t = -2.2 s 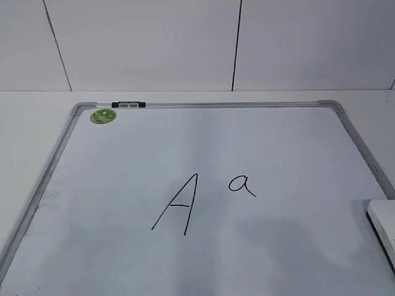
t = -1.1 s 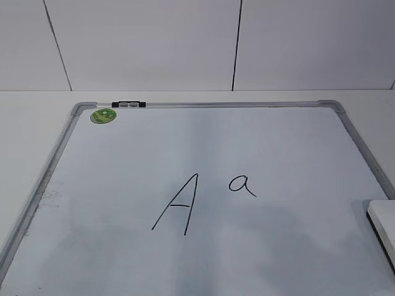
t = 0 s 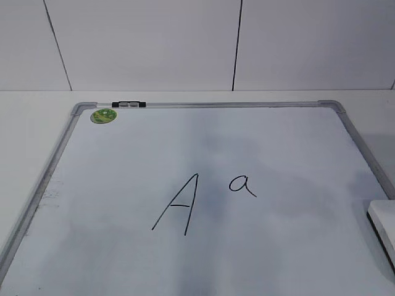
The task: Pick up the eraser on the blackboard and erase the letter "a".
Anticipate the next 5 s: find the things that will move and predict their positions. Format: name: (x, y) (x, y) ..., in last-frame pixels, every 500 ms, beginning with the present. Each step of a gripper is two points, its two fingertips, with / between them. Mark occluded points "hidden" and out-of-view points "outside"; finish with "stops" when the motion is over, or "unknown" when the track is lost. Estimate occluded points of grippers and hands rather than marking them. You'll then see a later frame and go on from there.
right gripper: outside outside outside outside (391, 240)/(394, 234) (387, 244)/(394, 238) (383, 249)/(394, 242) (382, 248)/(394, 242) (383, 247)/(394, 241) (381, 251)/(394, 244) (379, 255)/(394, 249)

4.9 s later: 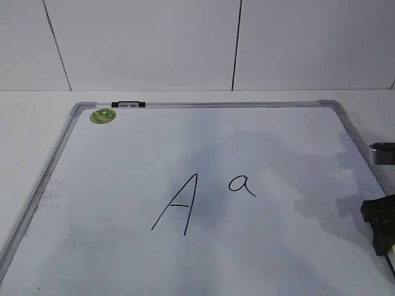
white board eraser: (394, 238) (394, 238) (394, 240) (394, 227) (380, 205) (343, 189) (316, 190) (315, 179) (314, 174) stops
right gripper: (379, 255)/(394, 249) (380, 256)/(394, 250) (380, 256)/(394, 250) (381, 240)/(394, 234) (361, 216)/(393, 207) (315, 198)/(372, 183) (290, 201)/(341, 180) (292, 192)/(339, 169) (291, 188)/(339, 165) stops

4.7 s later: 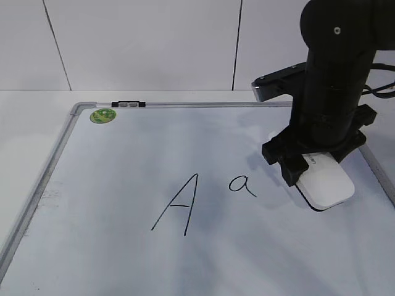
white board eraser: (312, 172) (312, 173) (314, 174) (315, 176) (315, 176) (315, 176) (315, 176) (307, 178) (288, 182) (270, 187) (261, 189)
left gripper: outside (15, 158)/(32, 157) (28, 168)/(44, 167) (34, 171)/(49, 170) (32, 170)/(47, 170) (31, 173)/(47, 173) (36, 175)/(48, 175) (41, 175)/(48, 175) stops
right gripper: (290, 186)/(338, 163) (290, 186)/(338, 164) (291, 188)/(339, 165) (292, 189)/(340, 166) (292, 189)/(340, 166) (292, 189)/(340, 166) (292, 189)/(340, 166) (284, 191)/(331, 169) (267, 196)/(311, 174) (250, 201)/(292, 179) (241, 203)/(282, 182)

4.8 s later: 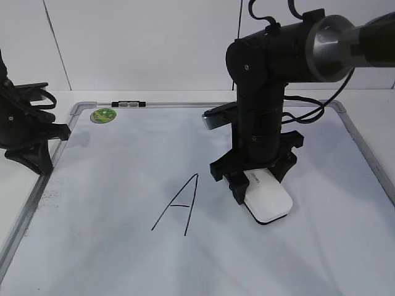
white board eraser: (259, 190) (265, 188) (270, 186) (269, 186) (262, 190) (256, 193) (255, 193) (262, 189) (271, 185) (255, 194) (253, 195)
right gripper: (239, 204)/(280, 183) (245, 202)/(285, 182) (250, 199)/(290, 181) (249, 200)/(289, 181) (242, 204)/(282, 184) (237, 207)/(277, 186) (236, 208)/(276, 187) (242, 203)/(282, 184) (251, 198)/(291, 181) (235, 208)/(275, 187) (234, 210)/(274, 188)

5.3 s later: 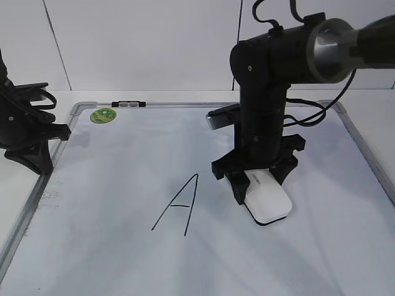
white board eraser: (260, 190) (265, 161) (288, 118) (322, 67) (355, 62) (388, 70) (394, 114) (394, 157) (384, 165) (376, 170) (374, 171)
right gripper: (240, 204)/(281, 184) (243, 174)/(286, 156) (262, 131)/(310, 113) (293, 81)/(349, 63) (338, 80)/(373, 64) (385, 91)/(391, 77) (384, 130)/(394, 120) (371, 168)/(394, 161) (357, 174)/(394, 169) (350, 179)/(394, 171) (349, 181)/(394, 168)

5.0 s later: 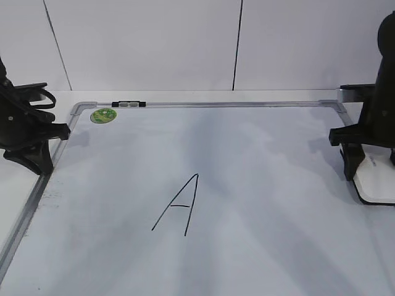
white board eraser: (374, 171) (372, 170) (371, 171) (368, 173) (367, 174) (365, 176) (363, 179) stops
left gripper: (39, 175)/(49, 175) (39, 175)/(49, 175) (39, 175)/(49, 175) (39, 175)/(49, 175) (39, 175)/(49, 175) (39, 175)/(49, 175) (39, 175)/(49, 175) (37, 168)/(49, 167) (10, 118)/(34, 116) outside outside
right gripper: (349, 181)/(394, 168) (347, 178)/(394, 169) (347, 181)/(394, 169) (345, 183)/(393, 172) (345, 184)/(393, 174) (341, 168)/(388, 160) (336, 146)/(381, 142) (338, 85)/(375, 87) (354, 50)/(393, 51) outside outside

